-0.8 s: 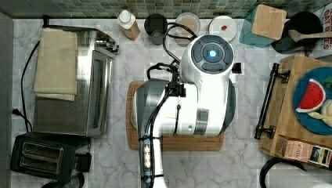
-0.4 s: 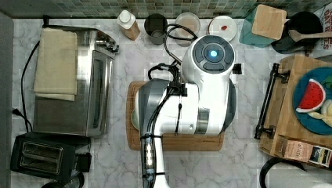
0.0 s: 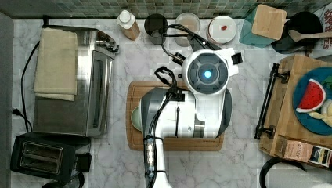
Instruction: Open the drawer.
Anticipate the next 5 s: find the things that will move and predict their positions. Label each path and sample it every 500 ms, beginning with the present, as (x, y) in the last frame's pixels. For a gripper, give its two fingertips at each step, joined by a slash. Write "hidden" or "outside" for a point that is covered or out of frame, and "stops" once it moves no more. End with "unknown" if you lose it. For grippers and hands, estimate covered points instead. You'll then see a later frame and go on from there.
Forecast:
gripper: (207, 74)/(184, 62) (224, 84)/(200, 81) (255, 95)/(232, 89) (279, 97)/(255, 90) (283, 98)/(259, 92) (278, 98)/(254, 91) (282, 90)/(259, 83) (277, 97)/(255, 90) (271, 101)/(250, 94) (268, 107)/(248, 100) (268, 107)/(248, 98)

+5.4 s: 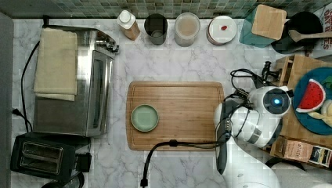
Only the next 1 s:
wooden drawer with black handle: (302, 108) (271, 100) (255, 97)
gripper: (260, 106)/(241, 95) (229, 96)/(211, 86) (213, 94)/(195, 83)

